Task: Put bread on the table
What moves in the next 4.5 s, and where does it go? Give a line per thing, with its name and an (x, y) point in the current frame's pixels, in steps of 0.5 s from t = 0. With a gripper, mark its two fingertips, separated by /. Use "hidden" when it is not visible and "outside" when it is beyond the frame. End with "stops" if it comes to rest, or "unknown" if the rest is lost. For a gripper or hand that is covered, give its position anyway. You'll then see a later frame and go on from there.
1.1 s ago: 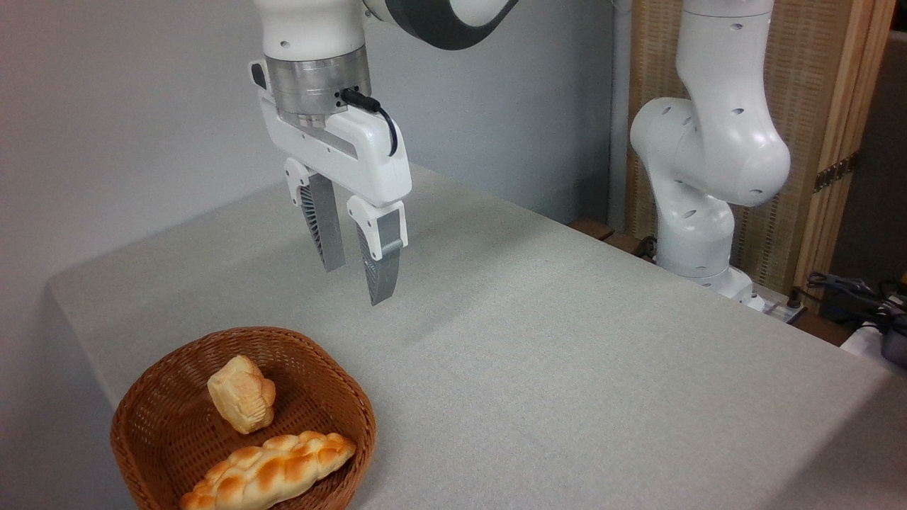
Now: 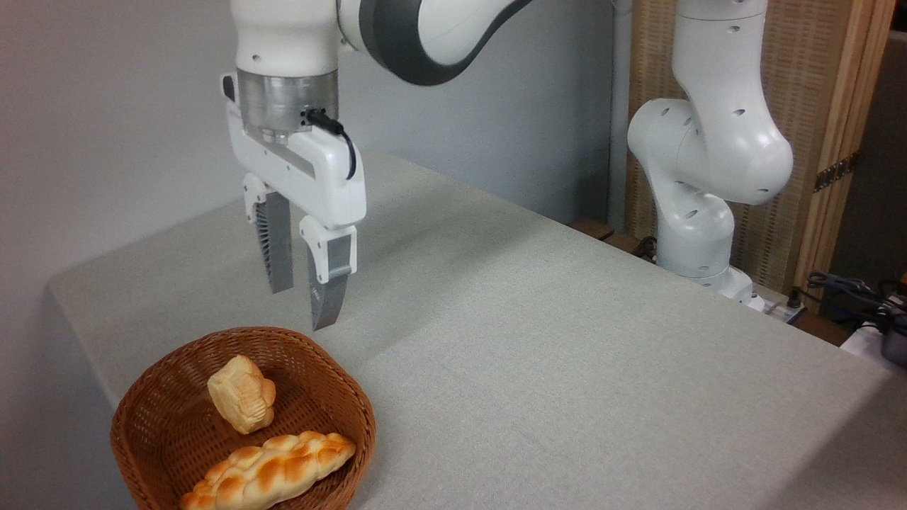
small golden pastry bread: (242, 394) (242, 394) (242, 394) (242, 397) (238, 399) (236, 390) (261, 360) (320, 321) (361, 313) (366, 324)
robot gripper: (282, 290)/(323, 326) (236, 329)/(286, 362) (225, 368)/(271, 397) (231, 384)/(274, 412) (234, 385)/(266, 408) (241, 378)/(262, 393) (266, 345)/(286, 360) (324, 306)/(343, 322) (360, 291)/(382, 310) (357, 289)/(387, 315)

